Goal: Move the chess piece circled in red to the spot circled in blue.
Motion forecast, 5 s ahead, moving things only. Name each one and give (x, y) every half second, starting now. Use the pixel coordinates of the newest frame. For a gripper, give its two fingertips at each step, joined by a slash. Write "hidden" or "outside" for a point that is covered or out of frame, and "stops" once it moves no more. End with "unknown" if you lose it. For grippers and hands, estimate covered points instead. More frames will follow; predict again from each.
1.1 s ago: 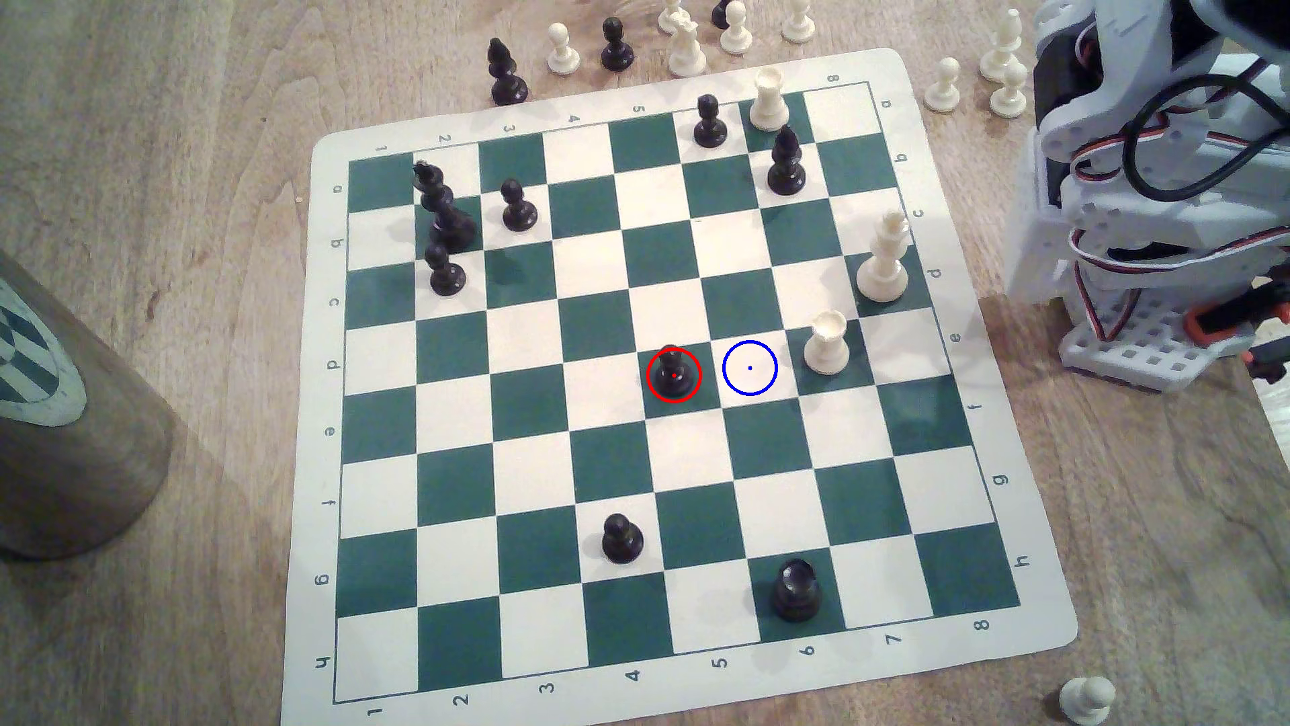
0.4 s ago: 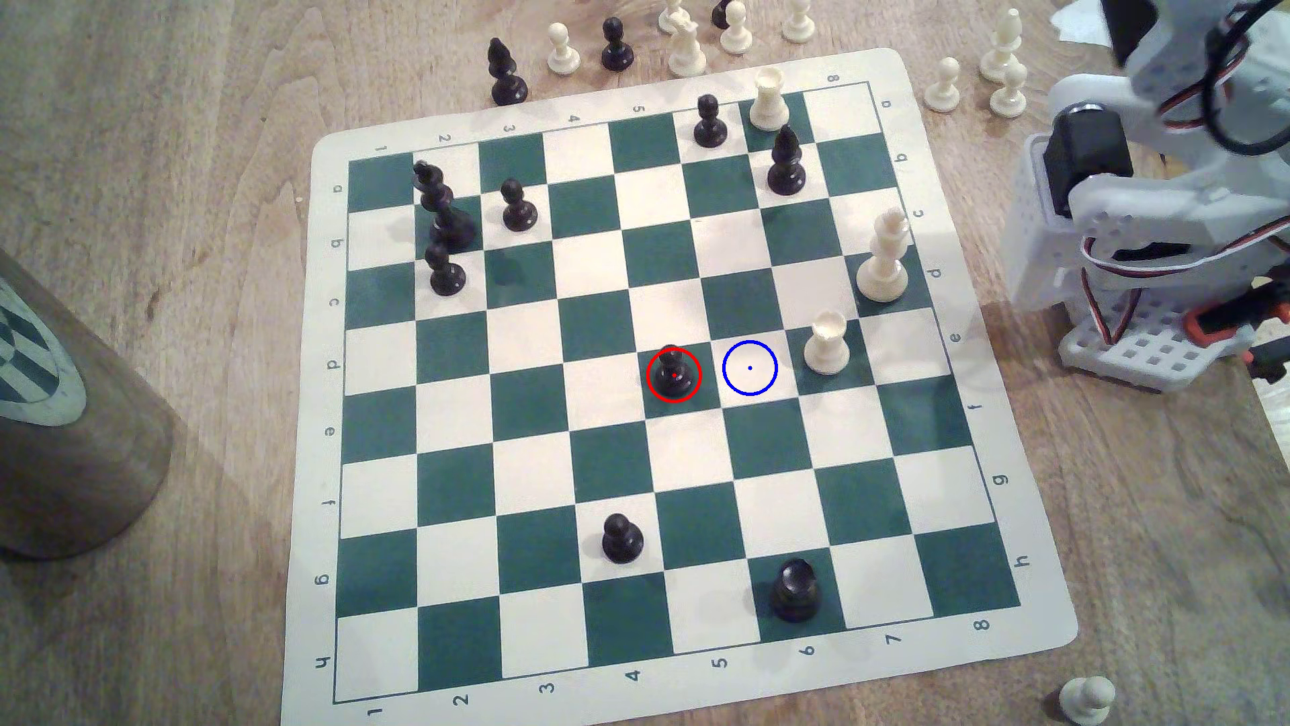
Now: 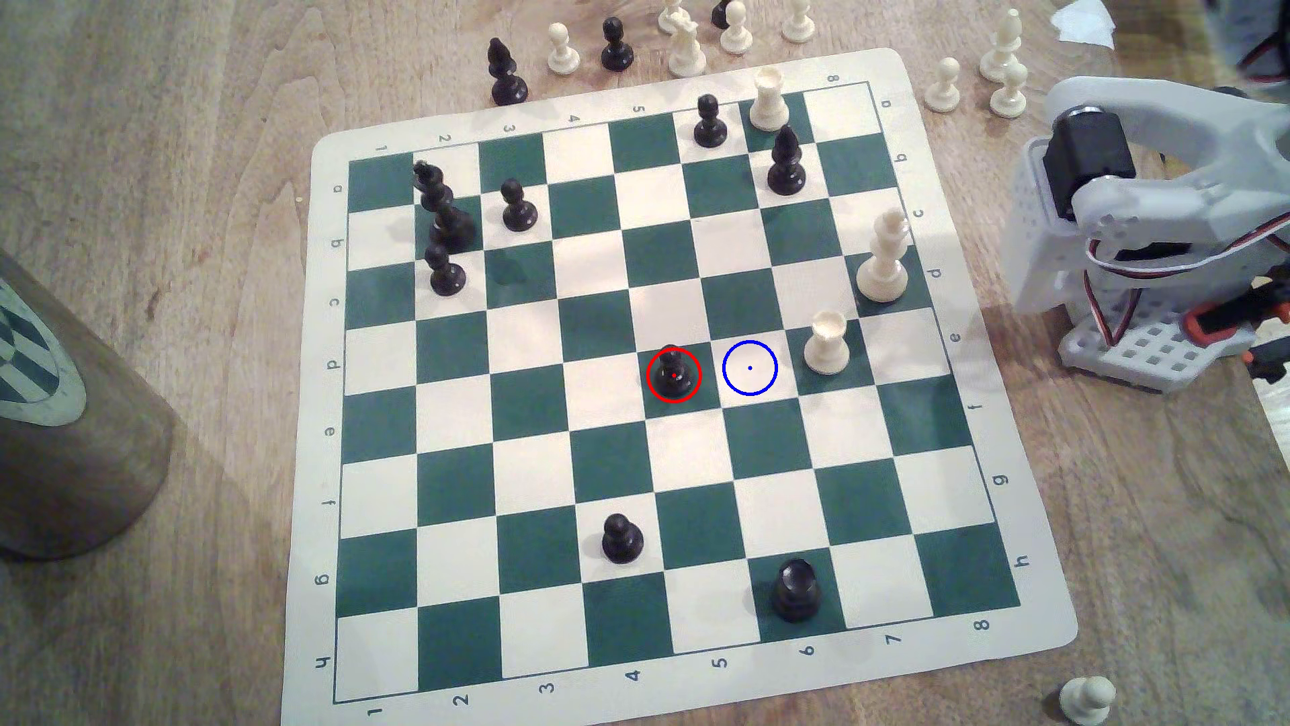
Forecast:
black pawn: (673, 371) (673, 371) (673, 371) (673, 371) (673, 371) (673, 371) hidden hidden (677, 371) (706, 356) (754, 330)
white gripper with orange tips: outside (776, 24)/(770, 8) (720, 250)/(712, 236) (711, 319)/(710, 300) (713, 394)/(709, 333) (696, 419)/(691, 351) (681, 400)/(677, 354) (680, 393)/(677, 357) (680, 386)/(677, 360) (707, 367)/(706, 346) (753, 340)/(754, 320)

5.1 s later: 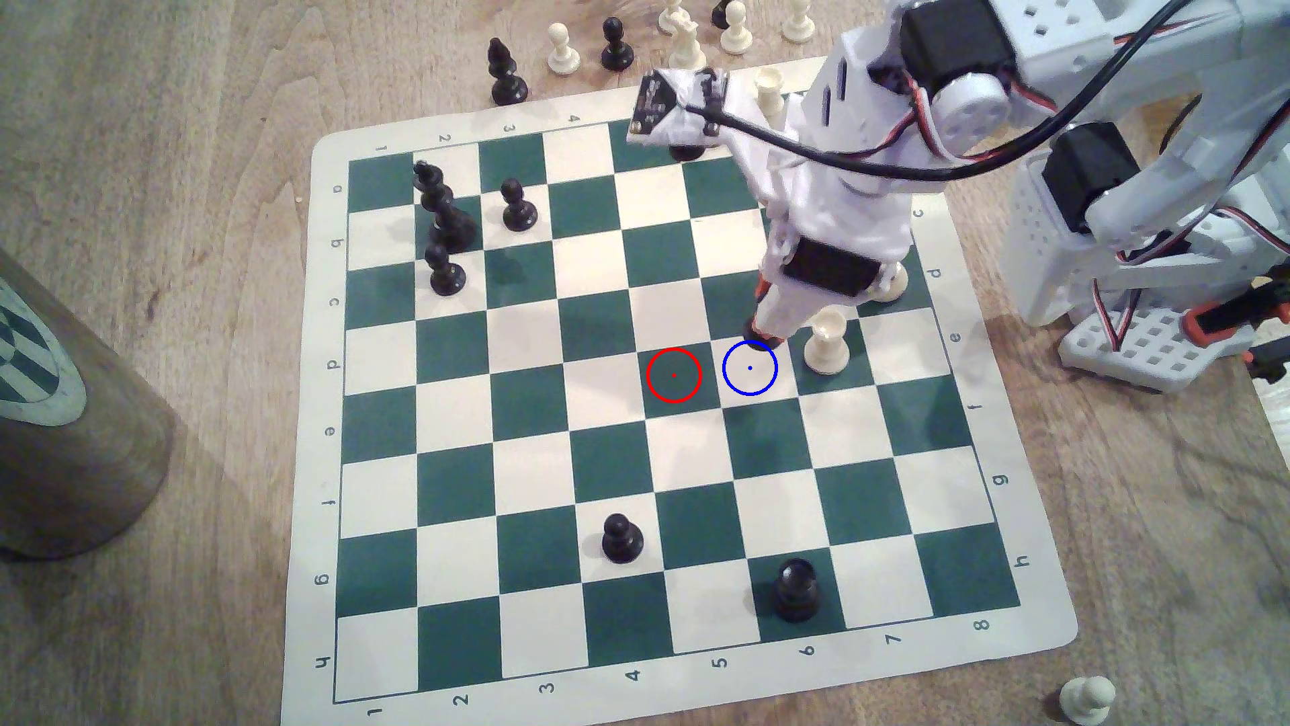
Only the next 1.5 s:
black pawn: (764, 325) (754, 367) stops
white gripper with orange tips: (762, 335)/(764, 315) (754, 377)/(754, 357) (752, 377)/(752, 355) (752, 411)/(756, 349)

